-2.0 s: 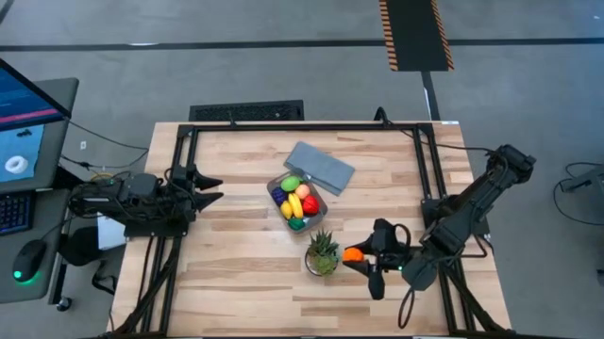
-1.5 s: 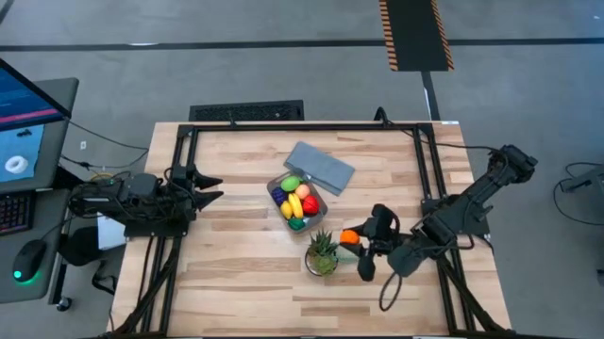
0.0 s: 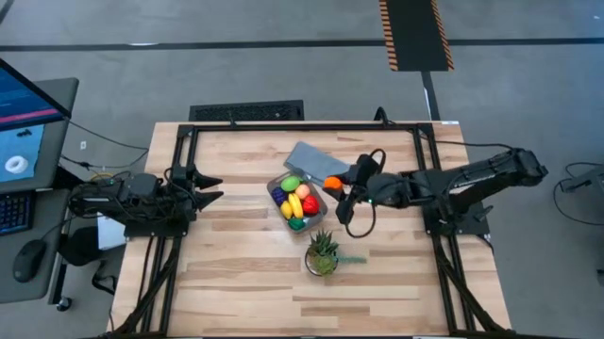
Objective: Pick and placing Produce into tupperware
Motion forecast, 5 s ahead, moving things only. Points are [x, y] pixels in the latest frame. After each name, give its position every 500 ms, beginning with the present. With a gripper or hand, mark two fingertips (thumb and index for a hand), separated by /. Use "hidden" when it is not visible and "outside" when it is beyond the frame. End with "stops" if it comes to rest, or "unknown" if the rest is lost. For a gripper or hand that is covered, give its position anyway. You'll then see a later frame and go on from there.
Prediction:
orange toy fruit: [332, 184] [321, 190] [310, 196] [301, 202] [302, 207] [303, 211] [306, 209] [304, 216] [305, 220] stops
robot's right gripper: [324, 189]/[330, 178] [313, 184]/[317, 173] [302, 197]/[304, 188] [293, 209]/[295, 202] [292, 215]/[293, 208] [293, 216]/[295, 207] [299, 214]/[302, 204] [299, 214]/[302, 204] [299, 209]/[302, 198] [321, 187]/[324, 176] [344, 186]/[348, 176]

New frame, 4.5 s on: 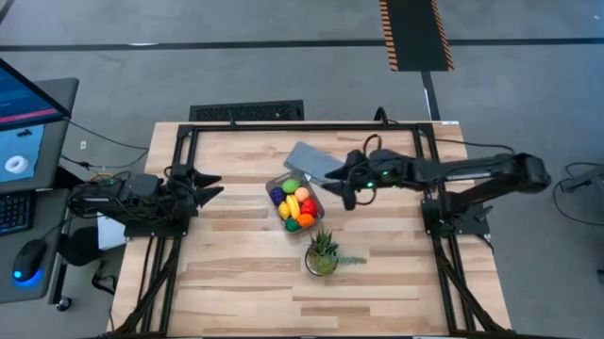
robot's left gripper: [222, 178]/[223, 188] [222, 181]/[224, 190] [223, 182]/[223, 196] [221, 180]/[221, 197] [220, 182]/[220, 199] [221, 183]/[221, 200] [218, 186]/[218, 204] [218, 188]/[217, 206] [221, 189]/[220, 207] [222, 195]/[220, 213] [225, 203]/[222, 221]
robot's right gripper: [321, 187]/[324, 176] [344, 186]/[348, 176] [361, 186]/[365, 172] [385, 192]/[384, 177] [389, 190]/[388, 175] [394, 191]/[392, 176] [395, 204]/[389, 190] [396, 204]/[388, 190] [388, 209]/[383, 196] [384, 204]/[381, 190] [380, 213]/[377, 200]

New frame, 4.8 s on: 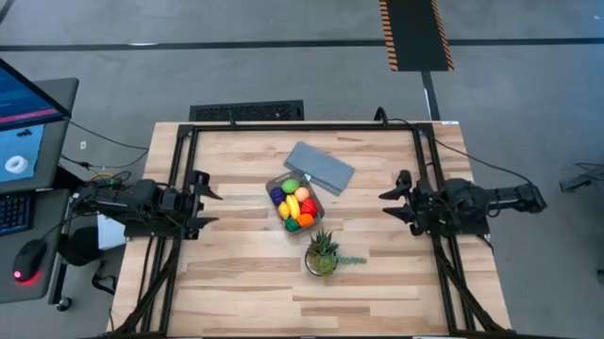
robot's left gripper: [222, 200]/[218, 217] [230, 207]/[226, 224] [231, 219]/[225, 234] [231, 219]/[225, 234] [234, 211]/[230, 227] [237, 204]/[235, 220] [237, 202]/[235, 218] stops

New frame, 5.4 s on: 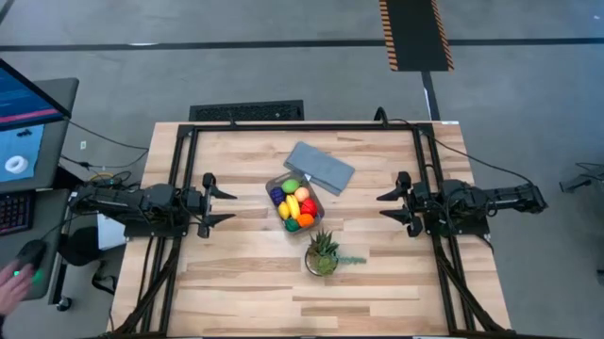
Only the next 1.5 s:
human hand: [2, 271]/[18, 261] [16, 263]/[38, 250] [13, 257]/[34, 249] [10, 251]/[31, 249]

